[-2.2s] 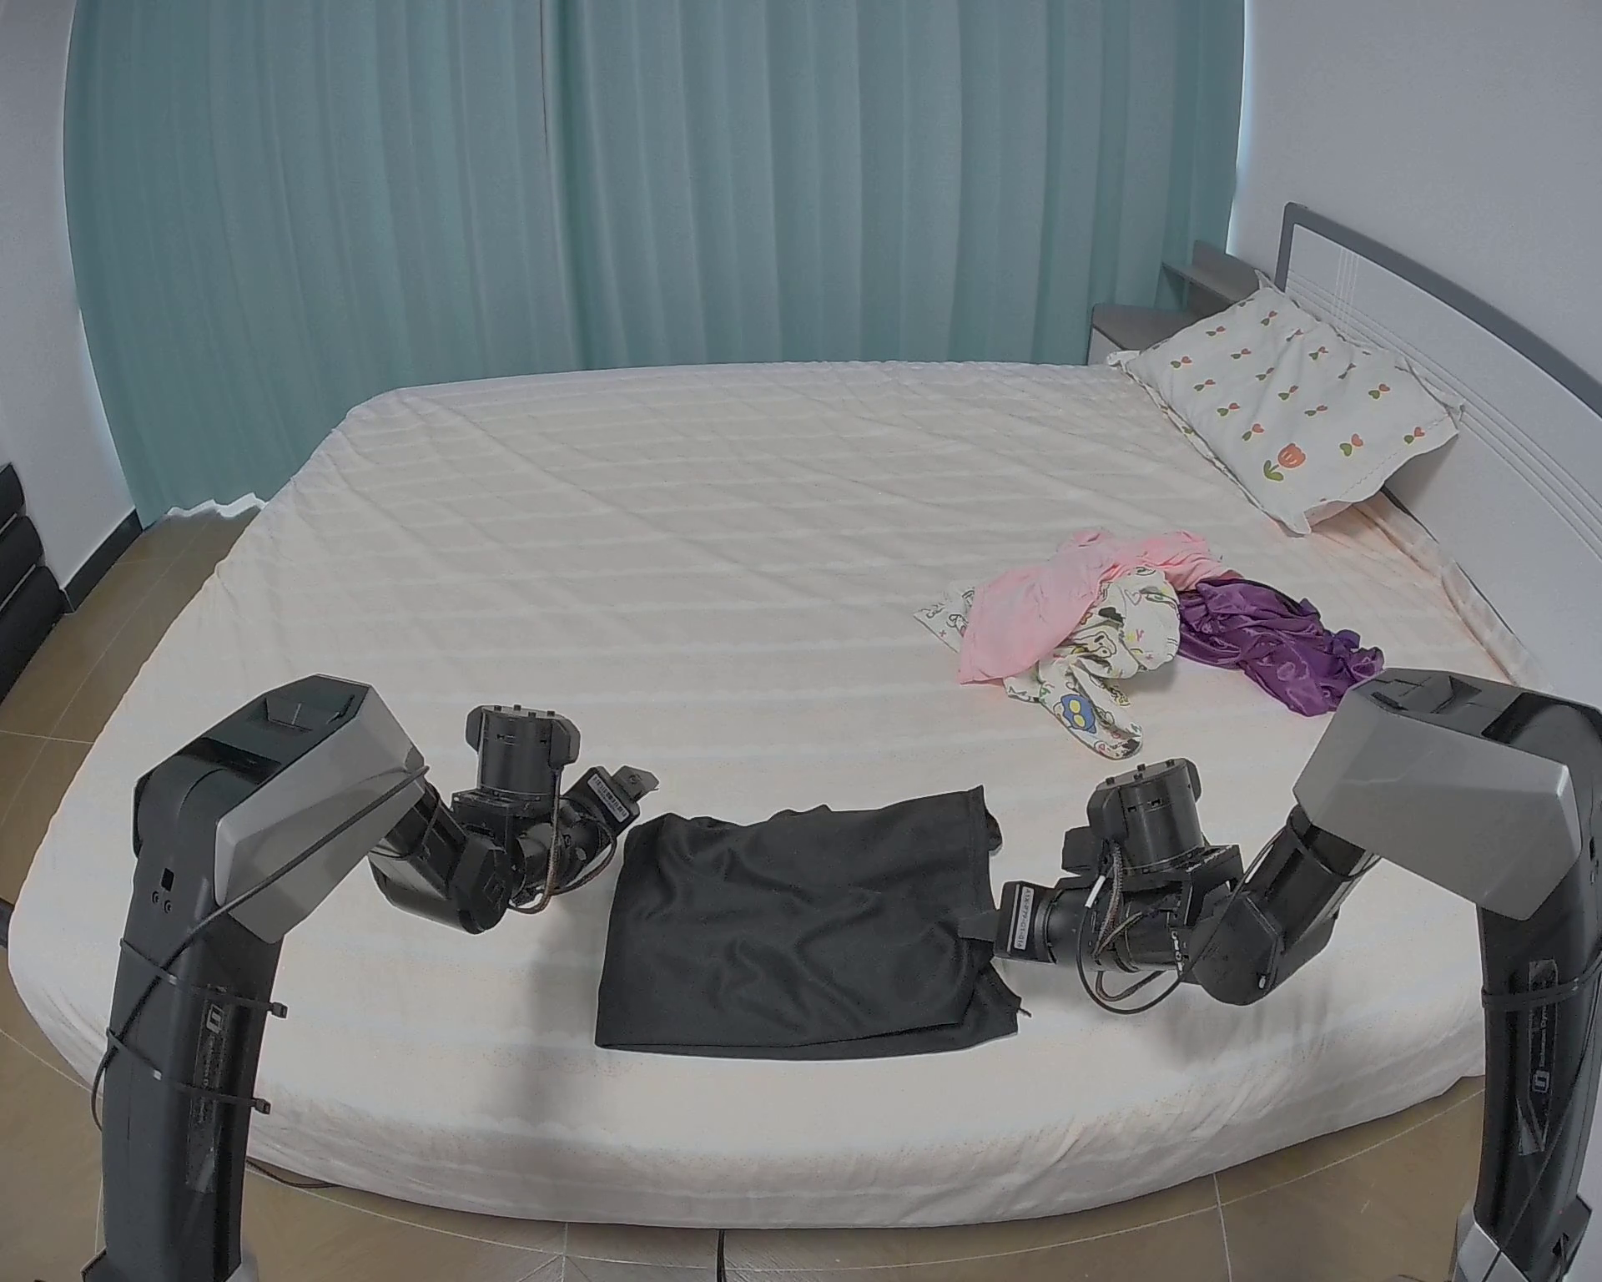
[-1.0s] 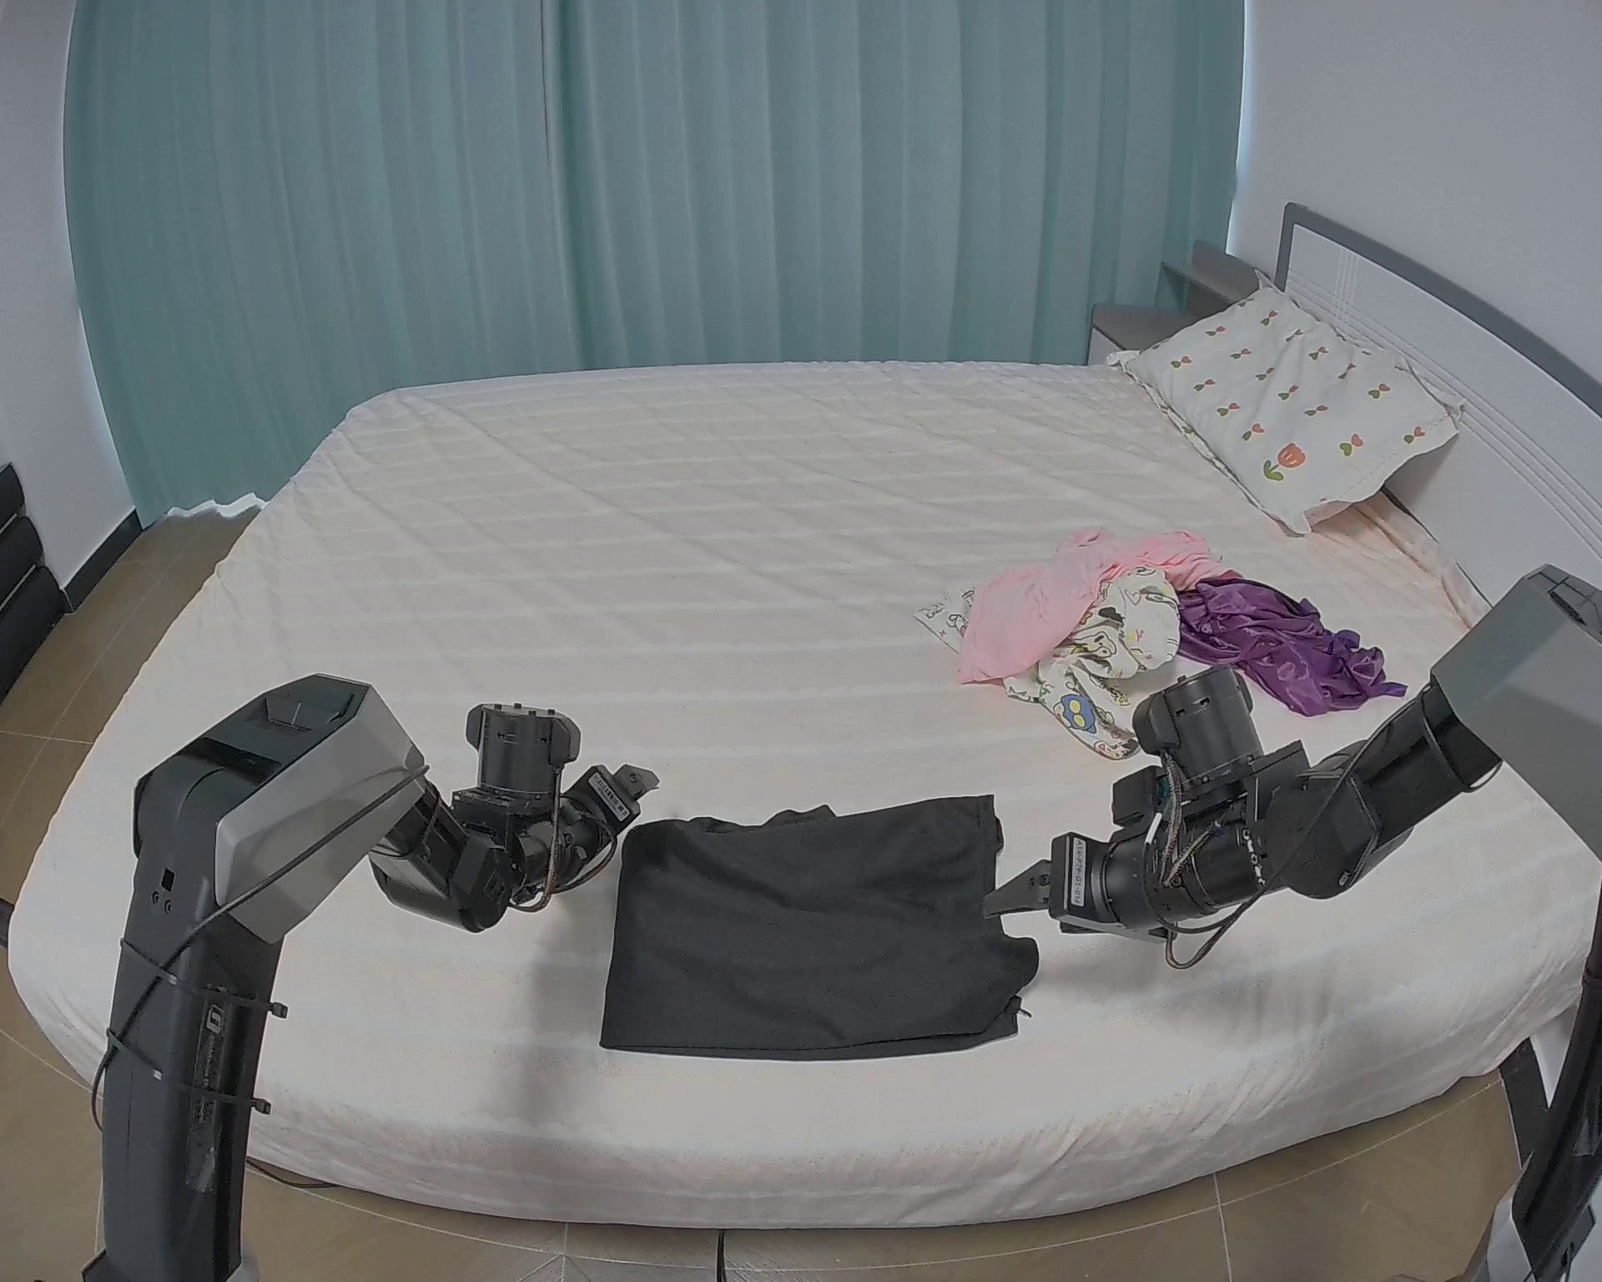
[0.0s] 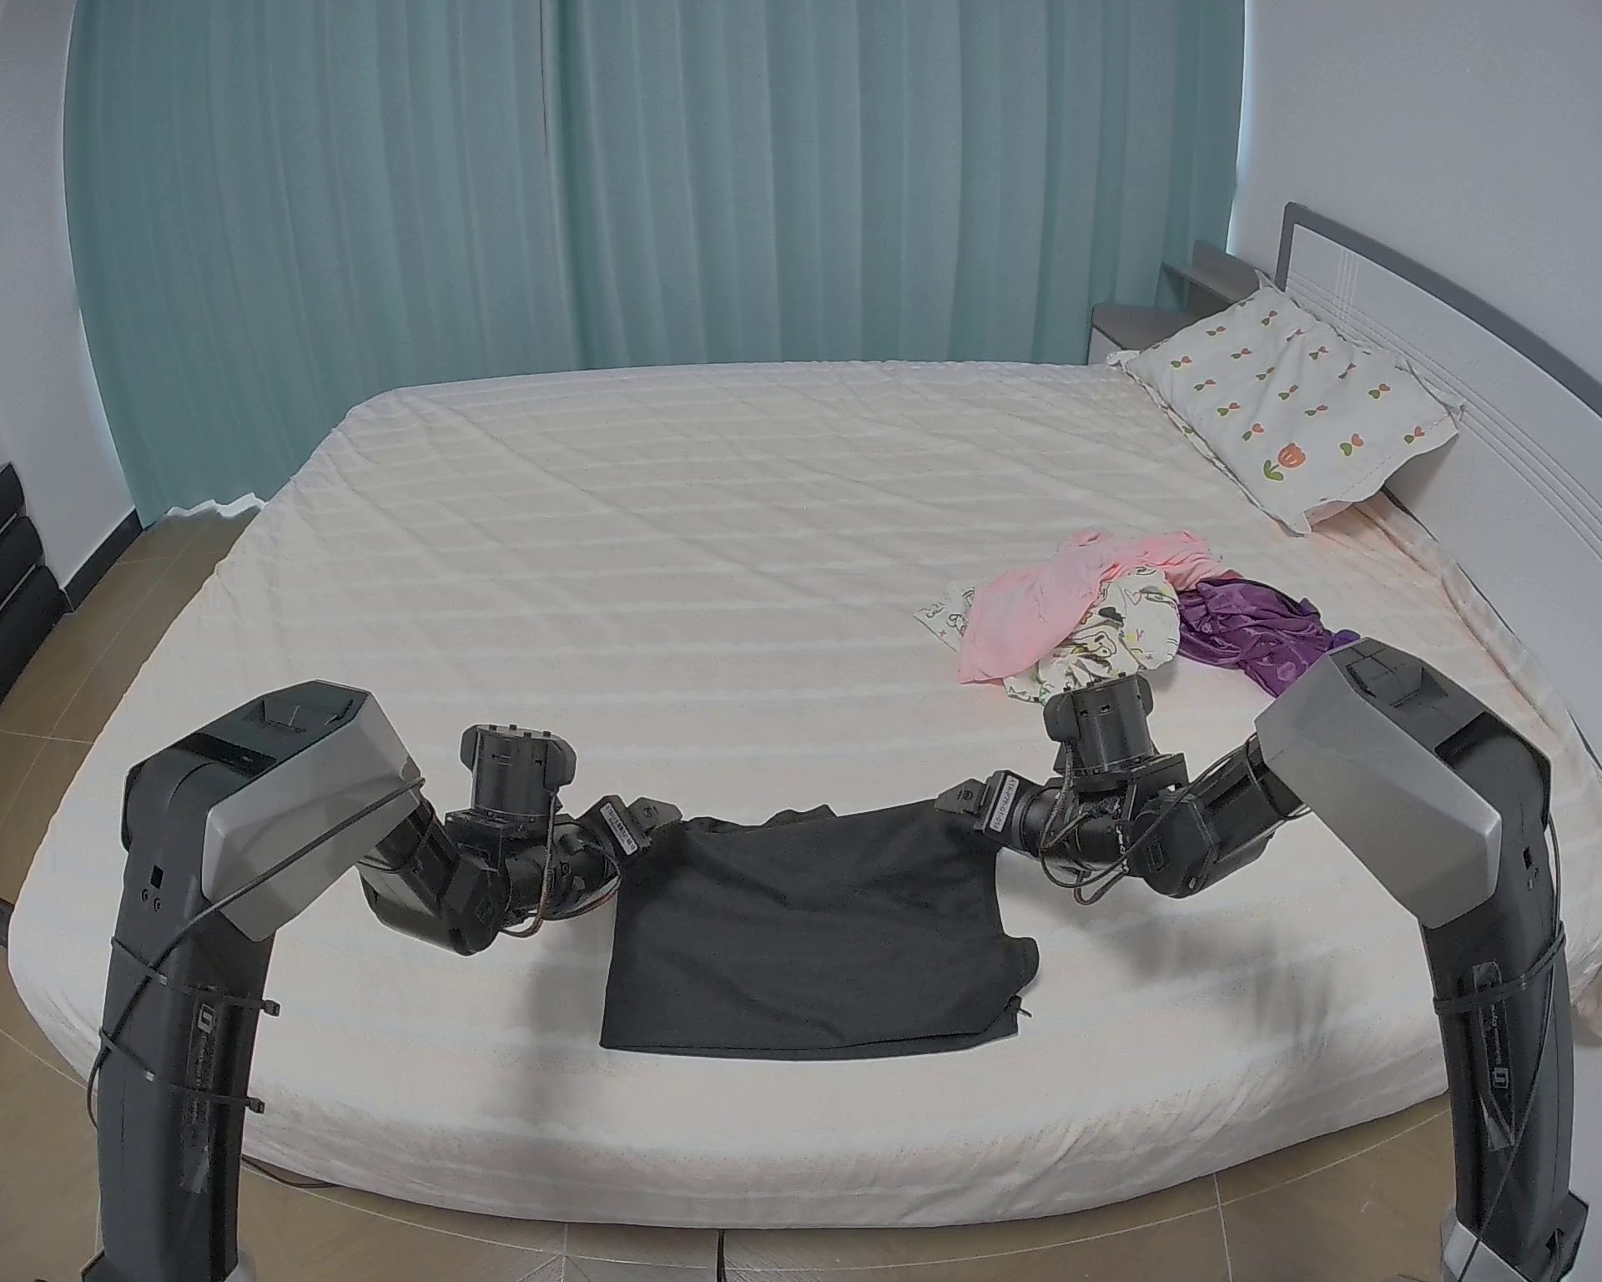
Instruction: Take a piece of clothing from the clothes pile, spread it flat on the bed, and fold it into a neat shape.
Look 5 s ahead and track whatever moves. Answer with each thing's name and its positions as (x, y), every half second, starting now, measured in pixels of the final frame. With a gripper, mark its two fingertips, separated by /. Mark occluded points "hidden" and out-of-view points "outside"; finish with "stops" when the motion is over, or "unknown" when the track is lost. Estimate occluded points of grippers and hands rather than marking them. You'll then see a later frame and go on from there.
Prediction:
robot's left gripper: (602, 873)/(675, 816) (634, 854)/(659, 837) (636, 846)/(640, 843) (632, 848)/(639, 843) (598, 869)/(673, 816) (618, 901)/(694, 856) (614, 918)/(698, 879) (613, 919)/(700, 890) (663, 929)/(749, 907) (694, 924)/(702, 922) (689, 928)/(697, 926)
robot's right gripper: (946, 800)/(1033, 840) (945, 792)/(1005, 821) (993, 763)/(998, 765) (982, 763)/(1007, 778) (1002, 787)/(1083, 834) (1075, 876)/(1151, 937) (1090, 871)/(1151, 942) (1085, 881)/(1146, 951) stops

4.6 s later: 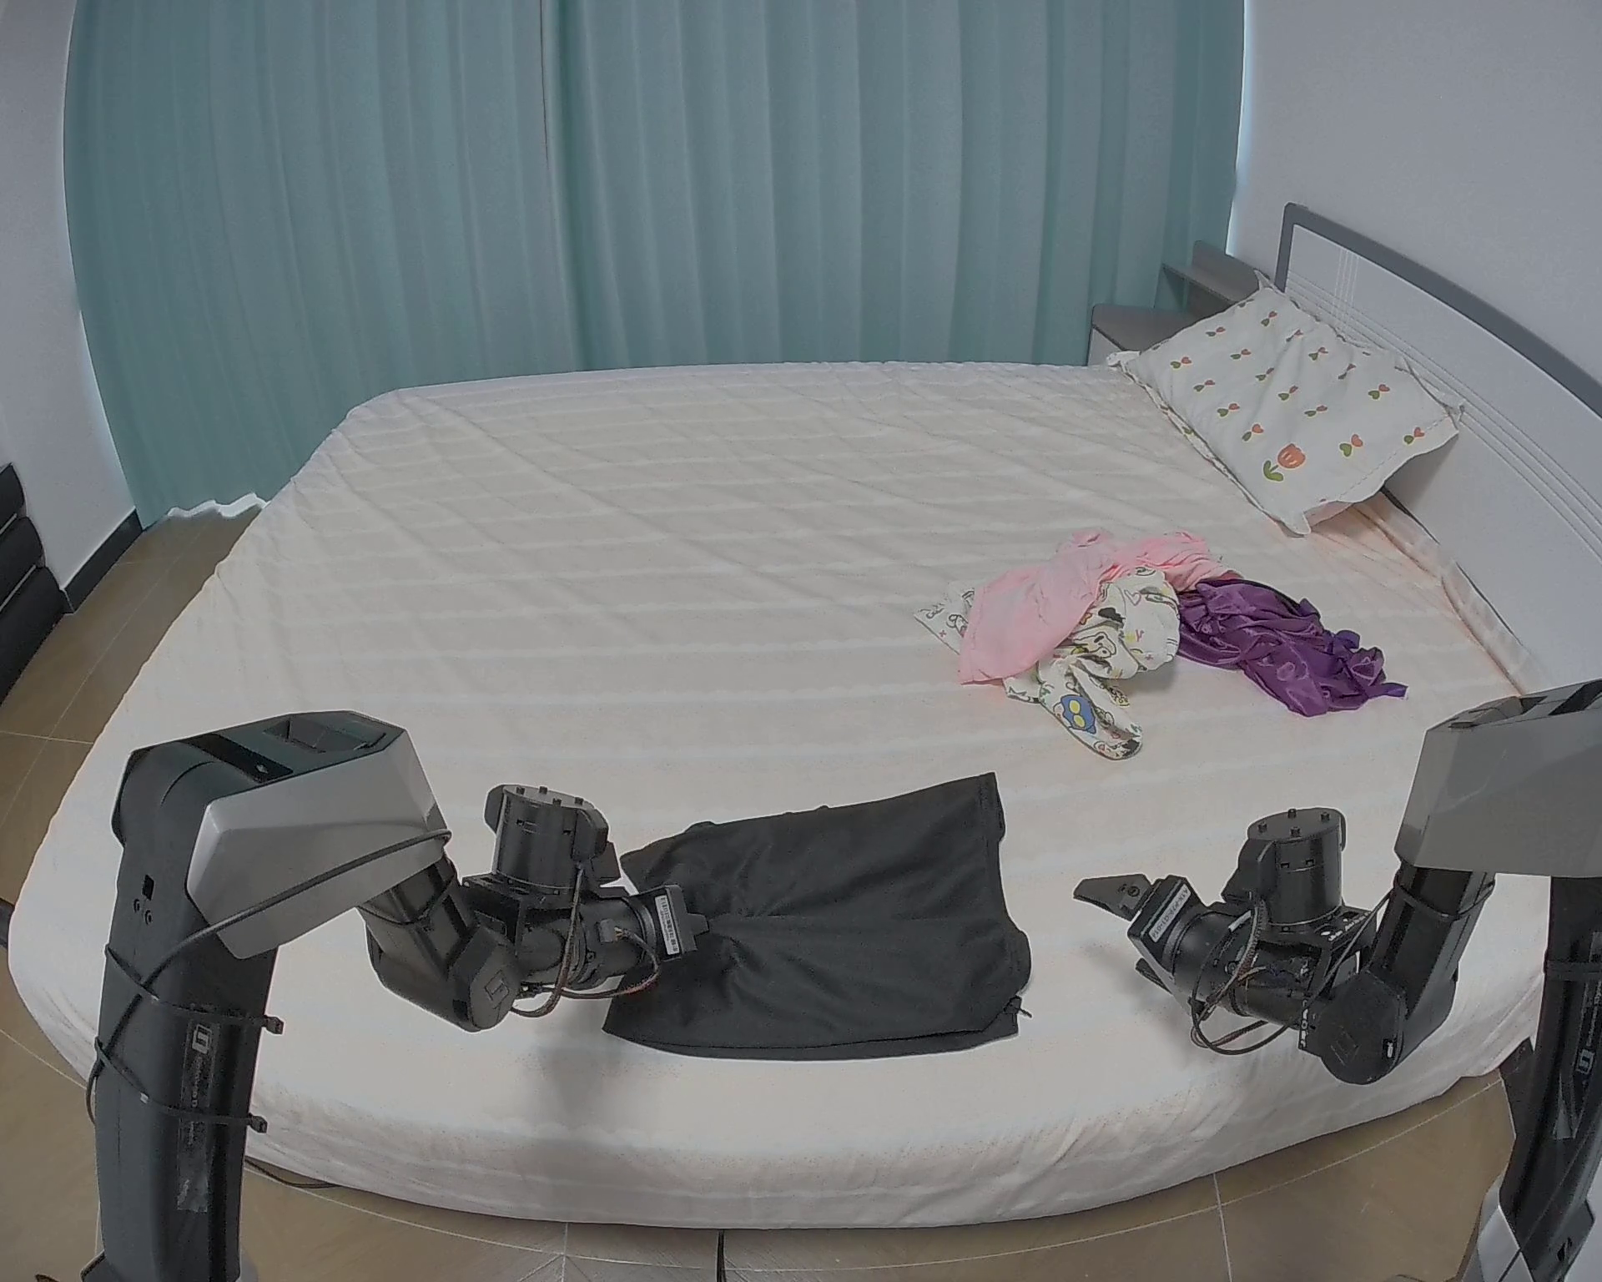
black folded trousers: (826, 927) (836, 935) (846, 944) (827, 950) (826, 957) (829, 964) stops
robot's left gripper: (693, 924)/(701, 922) (686, 928)/(694, 926) (662, 926)/(670, 923) (640, 915)/(647, 913) (635, 918)/(646, 914) (591, 919)/(679, 885) (542, 947)/(623, 896) (524, 955)/(600, 899) (523, 961)/(600, 907) stops
robot's right gripper: (1083, 887)/(1141, 960) (1081, 886)/(1137, 958) (1083, 887)/(1139, 959) (1085, 887)/(1141, 960) (1085, 890)/(1141, 962) (1047, 908)/(1109, 973) (954, 981)/(1040, 999) (956, 1001)/(964, 1002) (1004, 1041)/(1012, 1042) (981, 977)/(1075, 991) (964, 858)/(1052, 892)

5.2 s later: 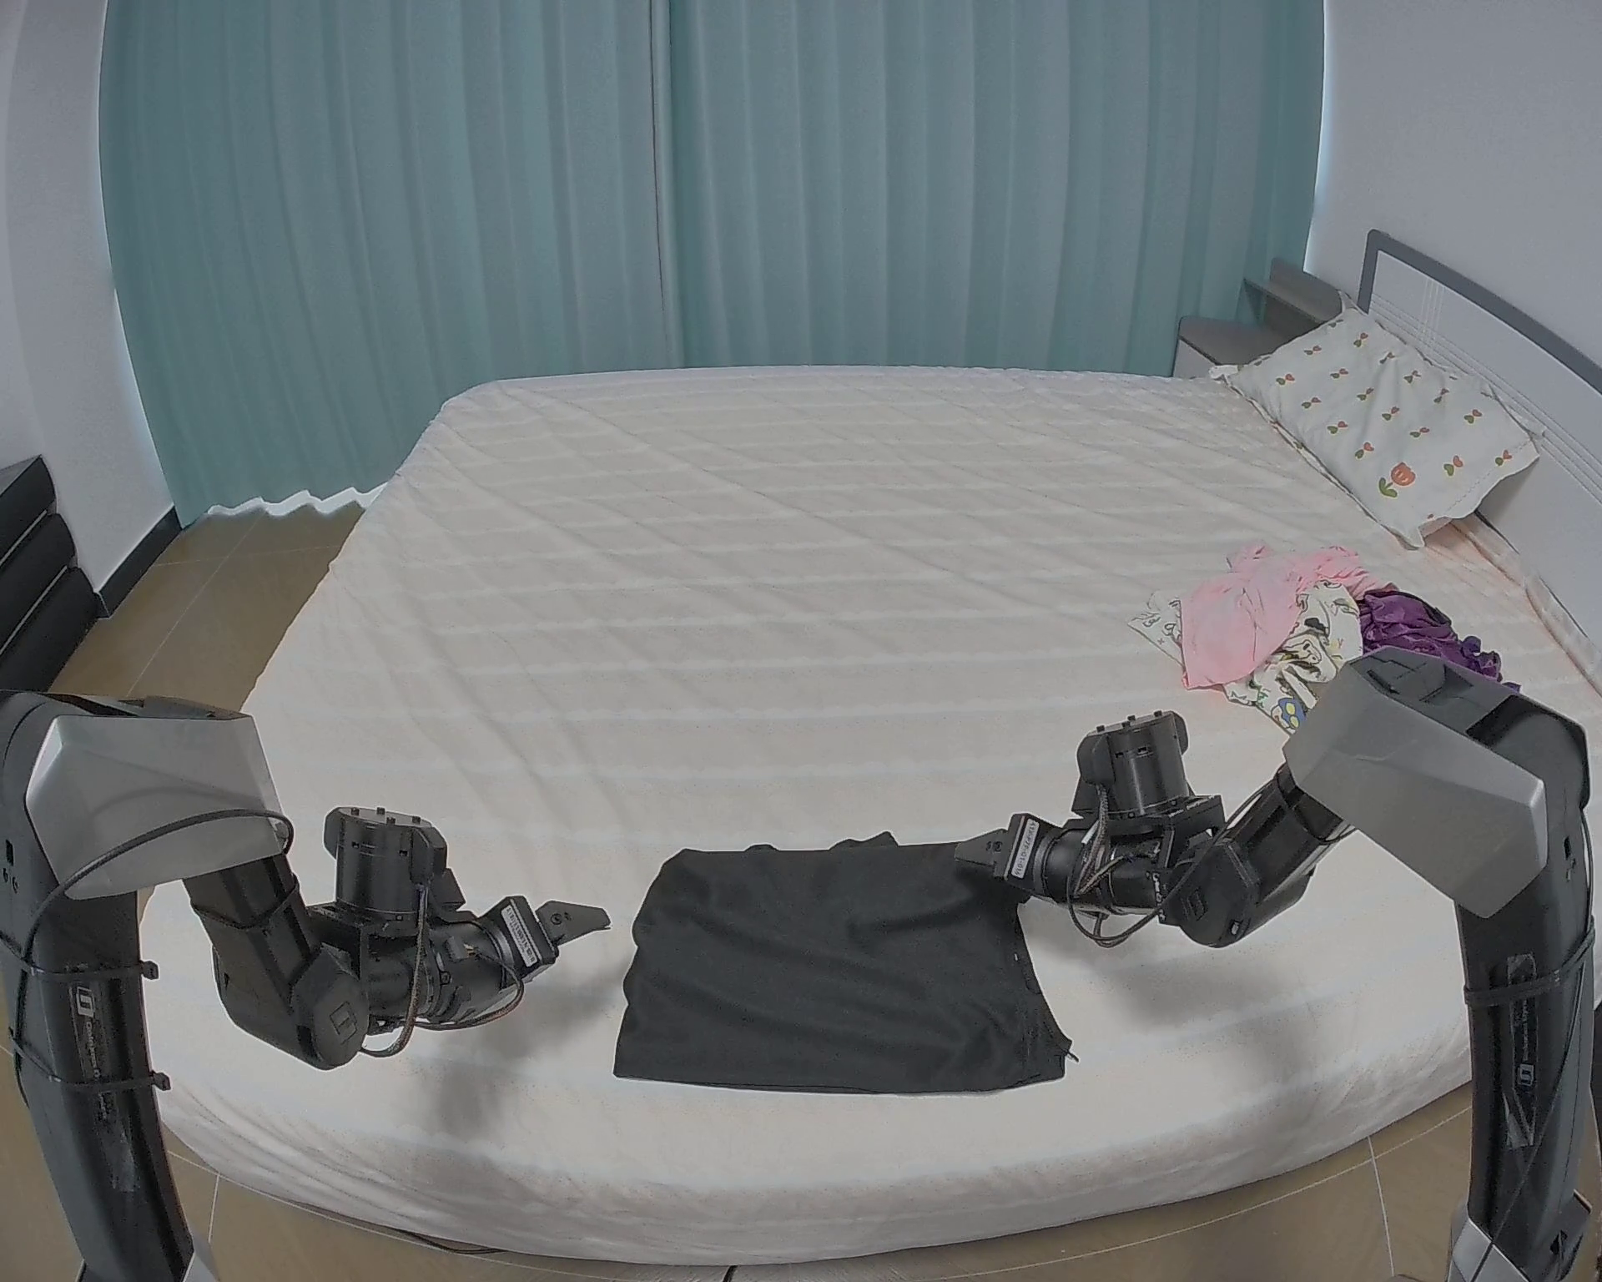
robot's left gripper: (527, 972)/(604, 919) (528, 976)/(606, 923) (528, 977)/(606, 924) (504, 934)/(583, 879) (376, 896)/(461, 845) (223, 933)/(319, 901) (105, 1031)/(204, 1041) (40, 1053)/(143, 1085) (76, 1069)/(189, 1129) stops
robot's right gripper: (964, 848)/(1029, 876) (1013, 824)/(1017, 827) (998, 803)/(1048, 842) (1071, 788)/(1148, 851) (1275, 784)/(1354, 840) (1456, 897)/(1523, 920) (1523, 1018)/(1584, 1016) (1529, 1056)/outside (1503, 1083)/(1591, 1022) (1500, 1088)/(1581, 1022) (1515, 1070)/(1600, 1005)

